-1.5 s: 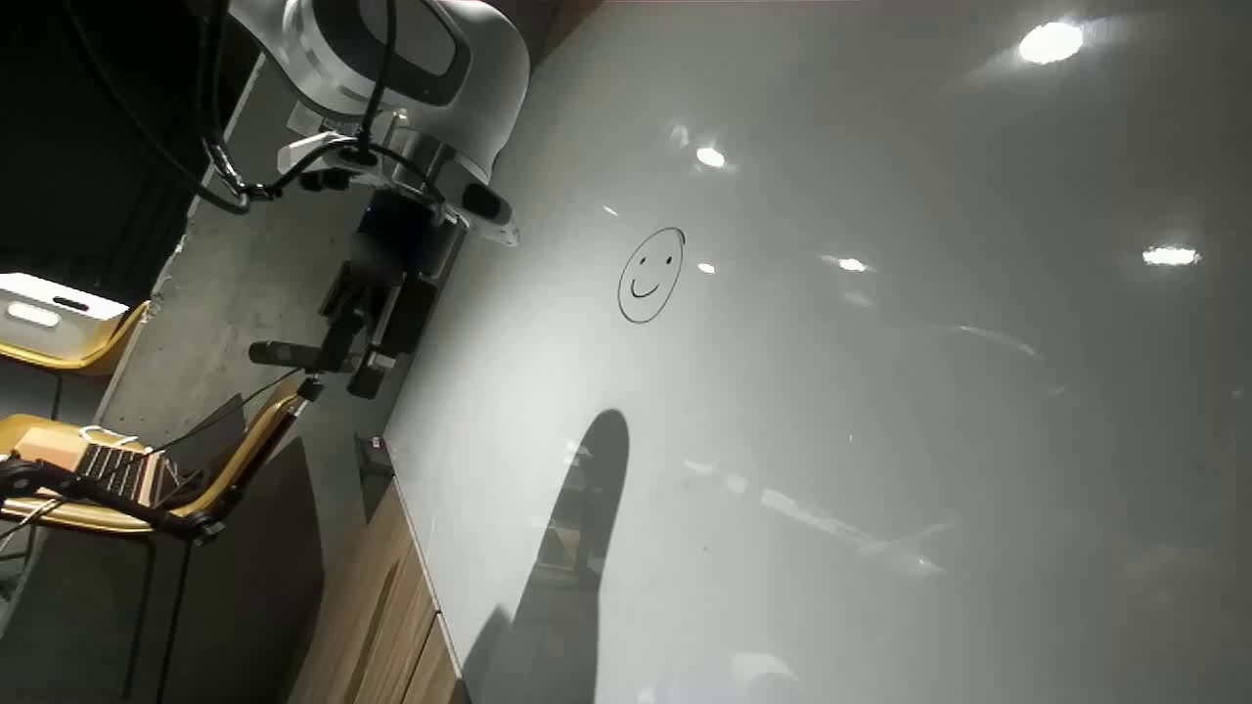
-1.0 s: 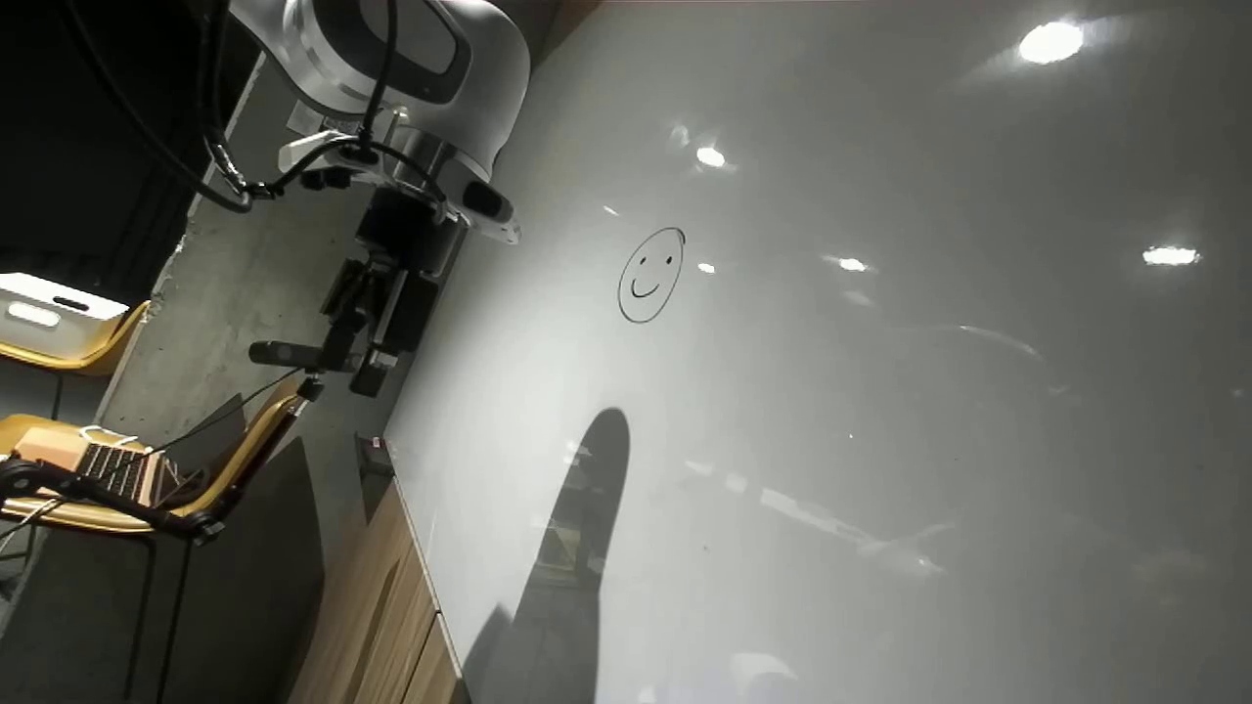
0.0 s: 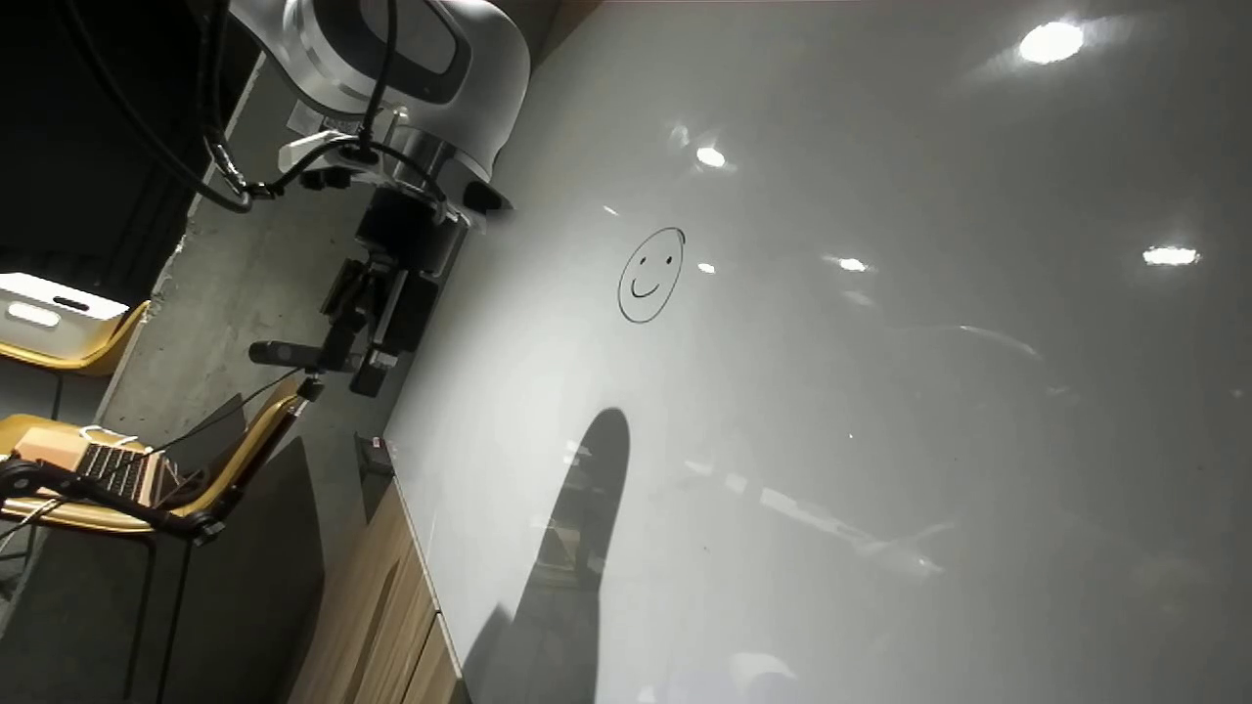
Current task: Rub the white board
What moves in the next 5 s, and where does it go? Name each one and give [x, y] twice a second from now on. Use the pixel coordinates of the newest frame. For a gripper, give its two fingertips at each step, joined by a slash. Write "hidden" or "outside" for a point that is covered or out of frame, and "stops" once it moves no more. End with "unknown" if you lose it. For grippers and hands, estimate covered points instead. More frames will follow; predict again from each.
gripper: [360, 392]/[326, 369] [360, 392]/[326, 369] [360, 392]/[326, 369] [360, 392]/[326, 369] [360, 392]/[326, 369] [360, 392]/[326, 369] [360, 392]/[326, 369] [360, 392]/[326, 369] [360, 392]/[326, 369] [354, 399]/[321, 375] [361, 440]/[332, 412]

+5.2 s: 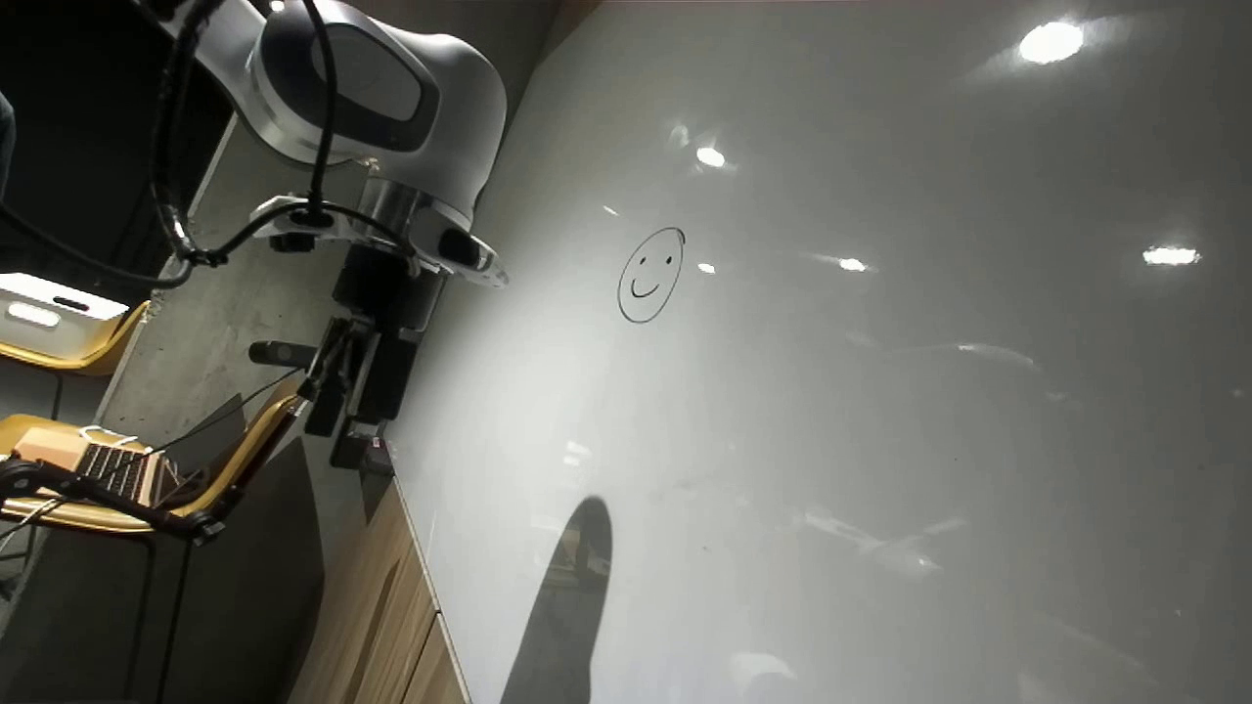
gripper: [343, 464]/[316, 435] [292, 550]/[269, 512] [265, 640]/[252, 586] outside/[237, 654] outside outside outside outside outside outside outside

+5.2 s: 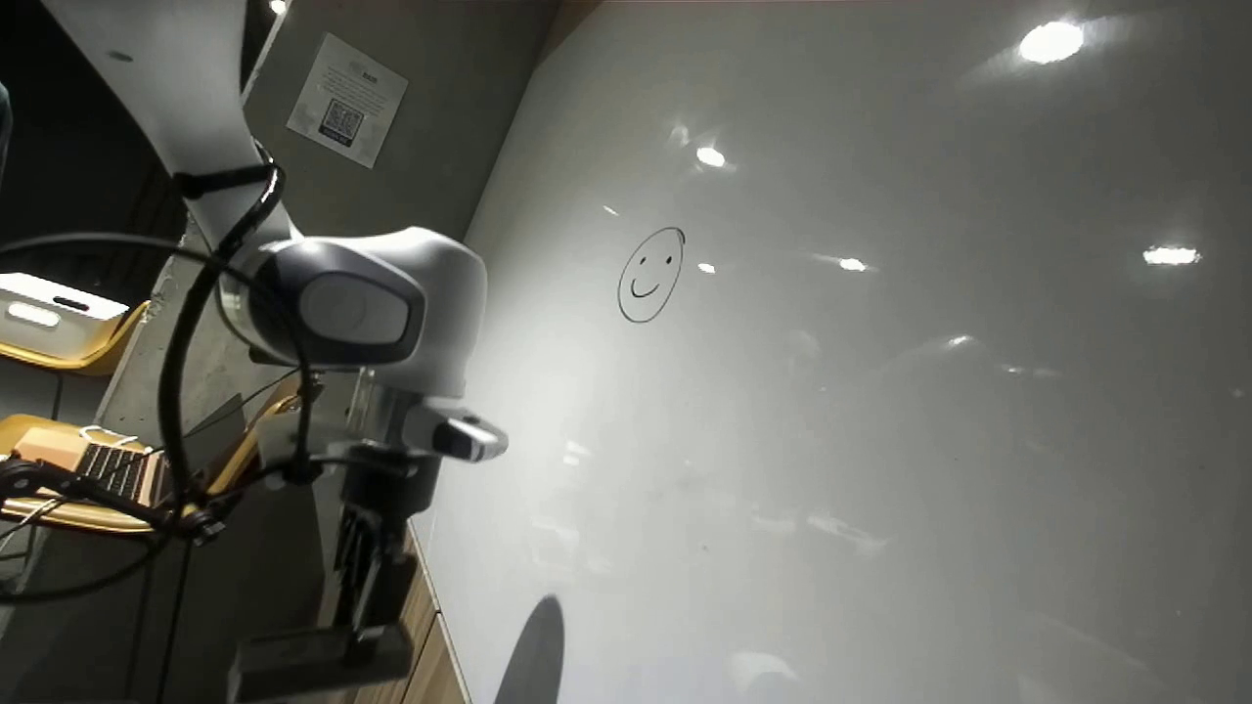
black whiteboard eraser: [321, 661] [486, 463] [533, 400] [571, 346] [601, 292] [630, 237] [651, 211] [657, 294] [651, 342] [628, 312] [614, 277]
gripper: [347, 671]/[335, 639] [513, 456]/[492, 444] [588, 366]/[565, 360] [596, 335]/[573, 331] [614, 296]/[590, 296] [647, 241]/[621, 247] [678, 186]/[650, 197] [670, 271]/[642, 276] [659, 326]/[632, 326] [633, 306]/[610, 306] [616, 258]/[594, 258]

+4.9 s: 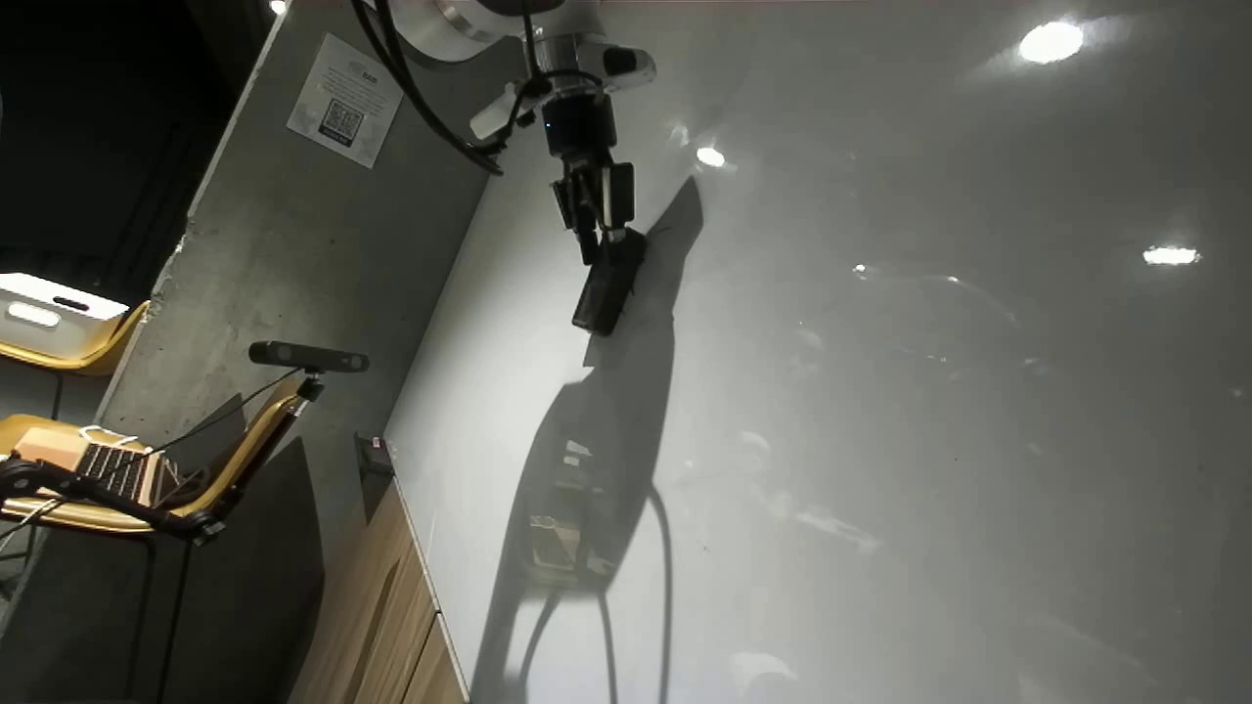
black whiteboard eraser: [610, 282] [623, 263] [613, 268] [601, 274] [591, 281] [592, 293] [605, 325] [617, 360] [624, 381] [578, 420] [475, 504]
gripper: [616, 264]/[594, 264] [631, 247]/[608, 248] [662, 239]/[637, 243] [649, 246]/[625, 249] [597, 266]/[577, 266] [599, 273]/[578, 275] [615, 308]/[593, 310] [624, 339]/[601, 341] [641, 354]/[614, 357] [595, 393]/[570, 394] [509, 456]/[487, 453]

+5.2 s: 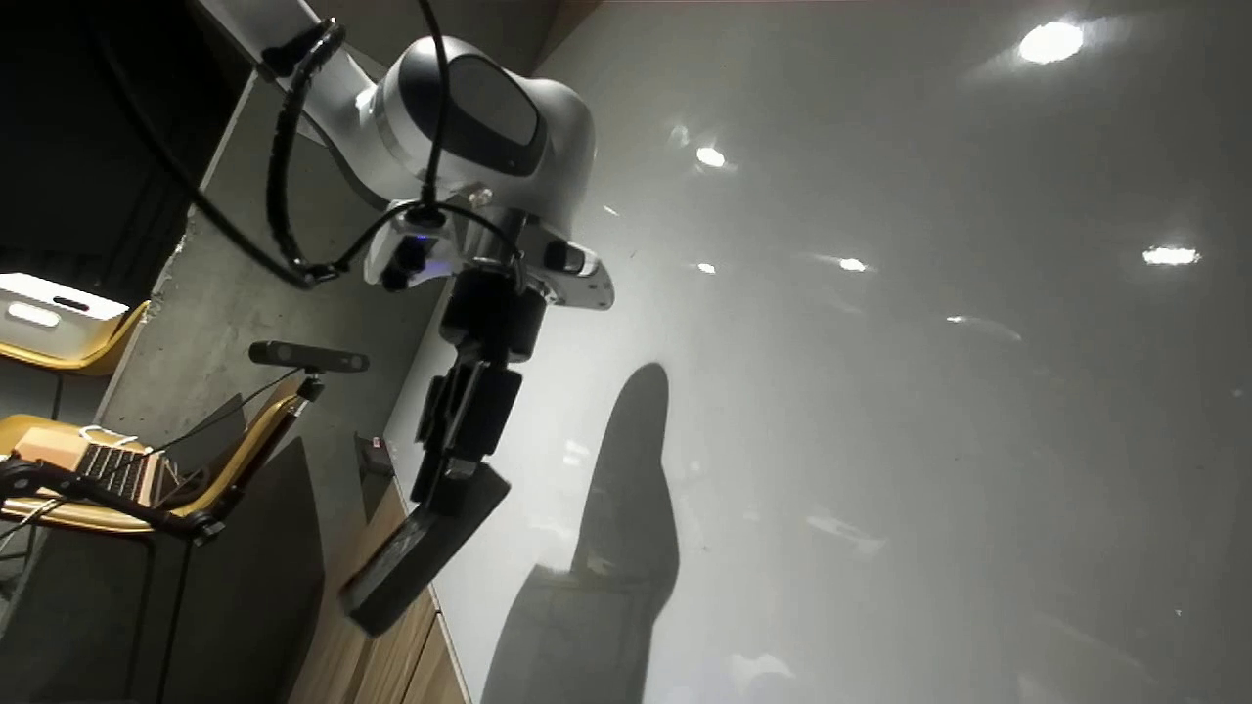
black whiteboard eraser: [425, 550] [206, 652] [129, 696] hidden hidden hidden hidden hidden hidden hidden hidden
gripper: [445, 510]/[428, 502] [210, 630]/[216, 603] outside/[91, 663] outside/[106, 697] outside outside outside outside outside outside outside/[202, 647]

